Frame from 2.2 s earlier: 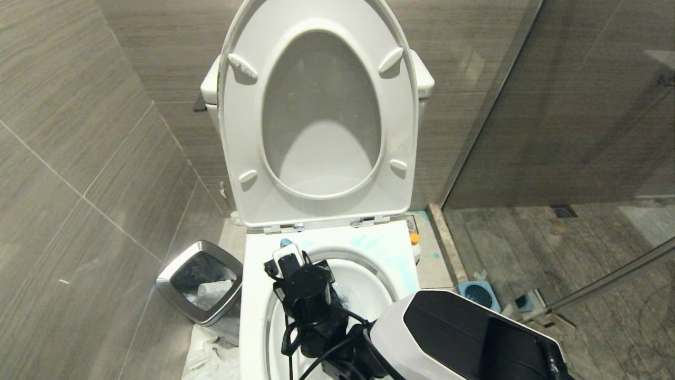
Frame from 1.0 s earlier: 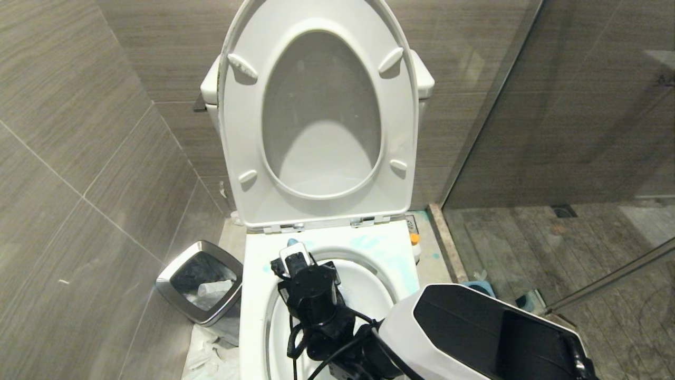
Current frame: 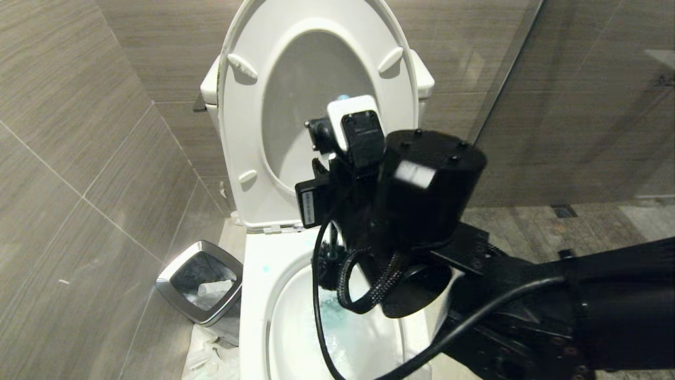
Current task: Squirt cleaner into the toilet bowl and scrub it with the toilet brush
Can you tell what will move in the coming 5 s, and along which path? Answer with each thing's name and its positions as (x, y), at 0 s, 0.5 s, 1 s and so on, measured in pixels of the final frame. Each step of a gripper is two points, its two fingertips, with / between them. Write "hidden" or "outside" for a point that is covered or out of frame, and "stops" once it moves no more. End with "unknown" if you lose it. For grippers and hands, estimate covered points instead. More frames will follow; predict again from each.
blue toilet brush with black bristles: (336, 194) (333, 187) (337, 195) (427, 168) (498, 172) (516, 201) (508, 227) (502, 247) (497, 256) (491, 259) (488, 258)
robot's right gripper: (319, 160)/(332, 158) (313, 142)/(328, 140) (316, 156)/(330, 152) (411, 126)/(423, 123) (493, 127)/(504, 125) (523, 165)/(534, 166) (513, 190)/(522, 191) (512, 206)/(521, 206) (502, 219)/(510, 219) (493, 222)/(501, 223) (490, 221)/(498, 221)

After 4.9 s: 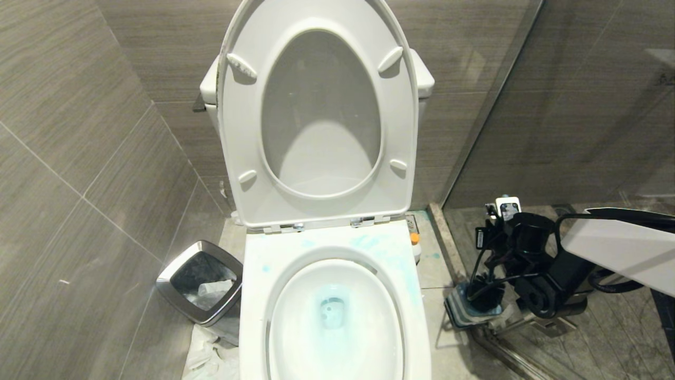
blue toilet brush with black bristles: (488, 258) (487, 260) (487, 261) (488, 258) (488, 255) (489, 254) (491, 257) (496, 261) (500, 265) (503, 269) (507, 274)
robot's right gripper: (490, 221)/(498, 220) (489, 223)/(497, 223) (488, 226)/(496, 225) (488, 226)/(496, 226) (489, 223)/(496, 223) (491, 231)/(498, 231) (492, 241)/(499, 241) (488, 247)/(514, 245) (494, 256)/(534, 252) (510, 253)/(562, 248) (512, 207)/(566, 199)

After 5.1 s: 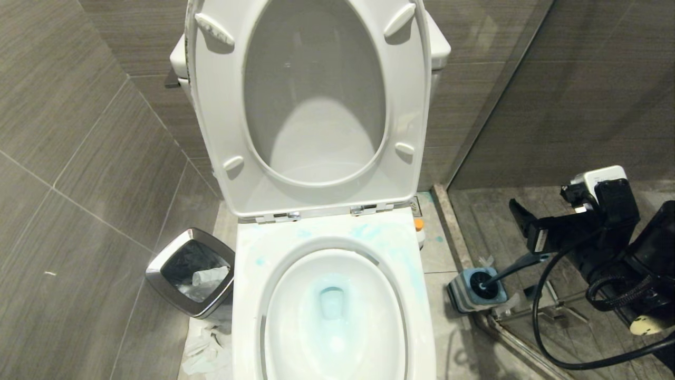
robot's right gripper: (513, 202)/(563, 194) (566, 156)/(567, 155) outside outside outside outside outside stops

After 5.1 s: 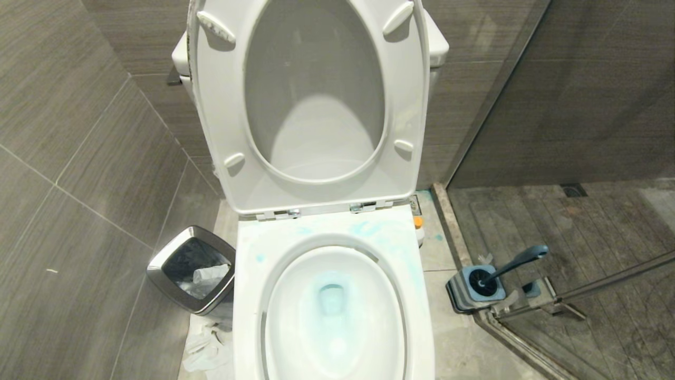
blue toilet brush with black bristles: (507, 270) (505, 265) (504, 262) (502, 256) stops

